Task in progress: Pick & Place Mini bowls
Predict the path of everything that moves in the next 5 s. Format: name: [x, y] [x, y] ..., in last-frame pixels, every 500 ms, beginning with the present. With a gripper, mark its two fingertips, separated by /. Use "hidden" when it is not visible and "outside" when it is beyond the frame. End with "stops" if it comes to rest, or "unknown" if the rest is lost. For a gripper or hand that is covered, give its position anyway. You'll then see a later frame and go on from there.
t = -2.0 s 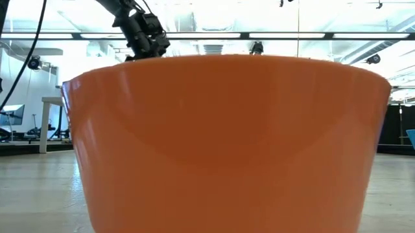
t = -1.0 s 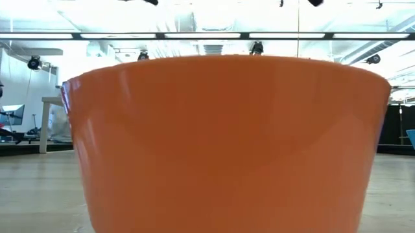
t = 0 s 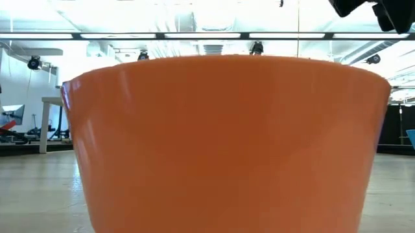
blue mini bowl: [413, 139] [413, 139] [413, 139] [413, 139] [404, 131] [339, 94] [255, 67] [202, 52] hidden hidden hidden
robot's right gripper: [399, 52]/[399, 53] [408, 98]/[413, 101] outside outside outside [311, 92]/[311, 92] [256, 76]/[256, 76] [210, 67]/[210, 67] [181, 100]/[181, 100] [187, 132]/[187, 132] [186, 132]/[185, 132]

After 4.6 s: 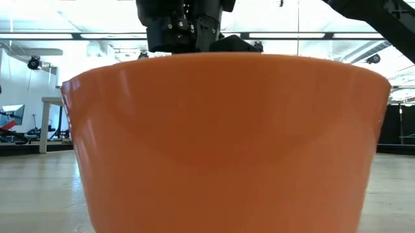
robot's left gripper: outside outside outside outside [109, 32]/[109, 32] [121, 51]/[124, 47] [137, 88]/[143, 86] [147, 114]/[154, 113] [145, 134]/[153, 135] [143, 144]/[147, 144] [145, 131]/[146, 131]
robot's right gripper: [187, 132]/[187, 132] [187, 132]/[184, 132] [198, 126]/[188, 126] [201, 53]/[200, 54] outside outside outside outside stops

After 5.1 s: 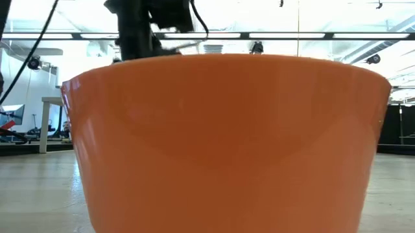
blue mini bowl: hidden [149, 38] [118, 9] [101, 6] [95, 23] [91, 43] [88, 60] [90, 66] [92, 73] [89, 79] [86, 86]
robot's left gripper: [146, 120]/[146, 120] [137, 53]/[137, 53] [109, 15]/[109, 15] [87, 8]/[87, 8] [79, 21]/[79, 21] [67, 42]/[67, 42] [71, 53]/[71, 53] [74, 61]/[74, 61] [75, 64]/[76, 64] [72, 63]/[77, 64] [74, 56]/[79, 57]

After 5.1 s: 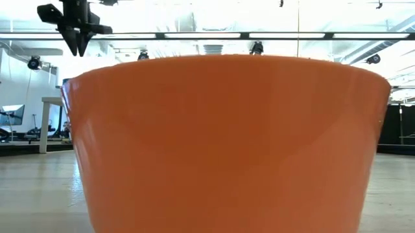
orange mini bowl: [226, 148] [226, 148] [226, 148] [226, 148] [226, 148] [226, 148] [226, 148] [225, 147] [223, 144] [198, 73] [174, 3]
robot's left gripper: [75, 53]/[80, 55] [83, 30]/[83, 30] [106, 19]/[106, 19] outside outside [155, 18]/[151, 2] [179, 71]/[175, 56] [196, 119]/[194, 107] [193, 156]/[193, 147] [174, 96]/[174, 96] [163, 15]/[163, 15]

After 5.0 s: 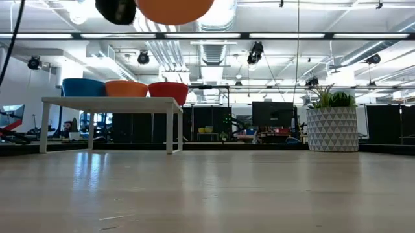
orange mini bowl: [174, 3] [149, 21] [132, 48] [129, 70] [129, 79] [128, 83] stops
robot's left gripper: [163, 15]/[163, 15] [133, 26]/[133, 26] [116, 51]/[116, 51] [112, 70]/[112, 70] [113, 76]/[114, 76] [111, 75]/[116, 74] [118, 57]/[123, 55] [132, 17]/[132, 17] outside outside outside

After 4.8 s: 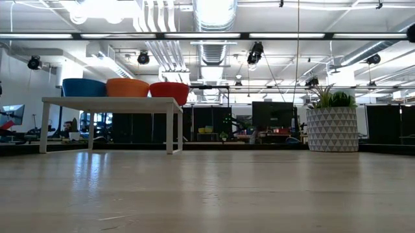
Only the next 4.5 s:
red mini bowl: hidden hidden hidden hidden hidden hidden [227, 95] [206, 124] [205, 130] [202, 147]
robot's right gripper: outside outside outside outside outside [304, 93]/[304, 93] [234, 124]/[234, 124] [217, 148]/[217, 148] [217, 148]/[217, 148] [212, 144]/[220, 150]

